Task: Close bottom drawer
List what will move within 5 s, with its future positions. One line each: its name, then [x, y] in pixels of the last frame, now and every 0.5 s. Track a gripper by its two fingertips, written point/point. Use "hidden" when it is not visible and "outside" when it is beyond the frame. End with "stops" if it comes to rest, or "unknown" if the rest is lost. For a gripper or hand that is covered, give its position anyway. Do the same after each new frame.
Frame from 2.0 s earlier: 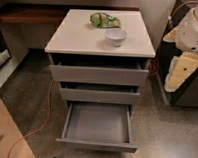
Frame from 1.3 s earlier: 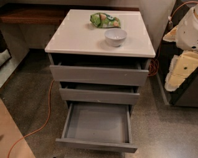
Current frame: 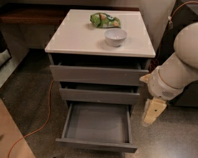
robot gripper: [140, 79]/[145, 125] [132, 92]/[139, 137] [126, 104]/[132, 149] [124, 108]/[131, 152] [120, 112]/[127, 154] [116, 117]/[123, 156] [111, 122]/[118, 157] [110, 130]/[116, 157] [109, 134]/[115, 157] [108, 139]/[112, 157] [105, 149]/[106, 155]

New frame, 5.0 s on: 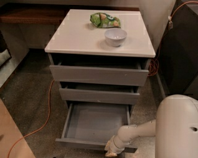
robot gripper: [105, 149]/[106, 155] [102, 150]/[103, 153] [101, 151]/[101, 153] [102, 147]/[103, 149] [103, 142]/[104, 144] [103, 142]/[103, 144] [102, 141]/[103, 143] [102, 141]/[103, 143] [101, 142]/[102, 144] [100, 143]/[101, 145] [99, 144]/[100, 147]

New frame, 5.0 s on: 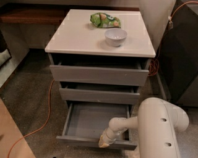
gray wooden drawer: [97, 126] [97, 126] [97, 126] [97, 126] [97, 125] [98, 122] [98, 120] [98, 118] [98, 116] [98, 115] [98, 114]
robot gripper: [99, 144]/[100, 147] [98, 146]/[99, 148] [98, 147]/[99, 150] [98, 147]/[98, 149] [98, 146]/[99, 148] [99, 141]/[100, 143] [99, 139]/[100, 141] [100, 135]/[101, 137] [100, 131]/[101, 134] [100, 130]/[101, 133] [101, 127]/[101, 130]

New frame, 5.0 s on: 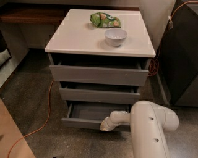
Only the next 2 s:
gray wooden drawer: [98, 114] [99, 113] [99, 111] [99, 110] [99, 109]
robot gripper: [101, 127]/[101, 130] [101, 125]/[101, 127] [101, 123]/[101, 125] [100, 121]/[101, 123] [99, 118]/[100, 120]

